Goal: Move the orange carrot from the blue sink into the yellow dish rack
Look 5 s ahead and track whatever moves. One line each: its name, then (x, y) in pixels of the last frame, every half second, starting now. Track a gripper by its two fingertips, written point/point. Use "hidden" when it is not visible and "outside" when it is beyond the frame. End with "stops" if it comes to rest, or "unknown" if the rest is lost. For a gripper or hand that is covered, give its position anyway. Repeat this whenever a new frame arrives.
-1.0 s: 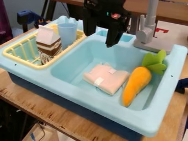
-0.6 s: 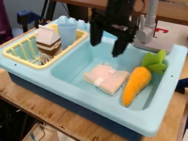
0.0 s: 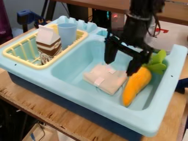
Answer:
orange plush carrot: (142, 77) (142, 77) (142, 77) (142, 77) (142, 76) (144, 72) (145, 69) (108, 48) (70, 28) (32, 8) (19, 13)
black robot gripper: (108, 63)/(129, 75) (115, 71)/(137, 84) (120, 76)/(140, 87) (124, 80)/(142, 90) (127, 80)/(143, 89) (129, 75)/(140, 81) (130, 70)/(137, 73) (94, 48)/(100, 51) (57, 26)/(63, 29) (20, 5)/(26, 7) (6, 11)/(12, 13)

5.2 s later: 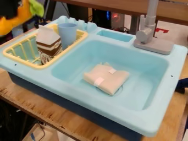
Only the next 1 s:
orange plush carrot: (17, 18) (32, 27) (36, 31)
black robot gripper: (3, 16)/(9, 19) (19, 28)/(24, 31) (23, 32)/(28, 34)

